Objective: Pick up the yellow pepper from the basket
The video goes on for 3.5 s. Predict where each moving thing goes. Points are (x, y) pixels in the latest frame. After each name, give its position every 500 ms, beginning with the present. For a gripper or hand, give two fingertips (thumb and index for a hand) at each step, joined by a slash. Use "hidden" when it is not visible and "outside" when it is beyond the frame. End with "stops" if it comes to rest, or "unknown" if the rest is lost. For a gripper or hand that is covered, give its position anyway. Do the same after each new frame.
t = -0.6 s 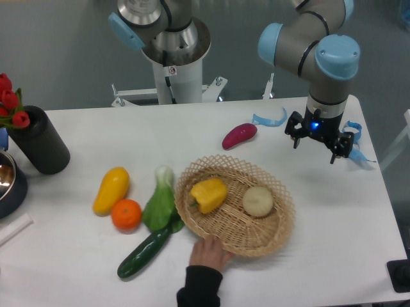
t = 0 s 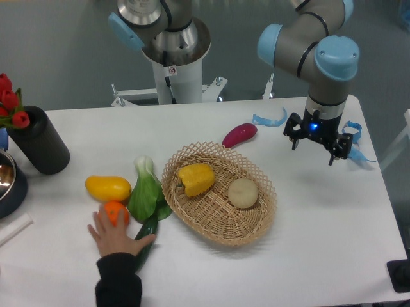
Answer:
yellow bell pepper: (196, 178) (196, 178) (196, 178) (196, 178) (196, 178) (197, 180) (198, 183) (199, 186)
orange fruit: (115, 216) (144, 226) (174, 236) (184, 240) stops
dark green cucumber: (143, 244) (162, 254) (181, 263) (187, 266) stops
human hand: (155, 237)/(122, 210) (176, 257)/(149, 225) (198, 277)/(177, 240) outside outside outside outside outside
gripper: (330, 162)/(297, 148) (310, 167)/(276, 155) (272, 180)/(238, 167) (238, 183)/(211, 162) (221, 181)/(200, 157) (212, 184)/(192, 160) (208, 190)/(188, 166) (199, 183)/(198, 182)

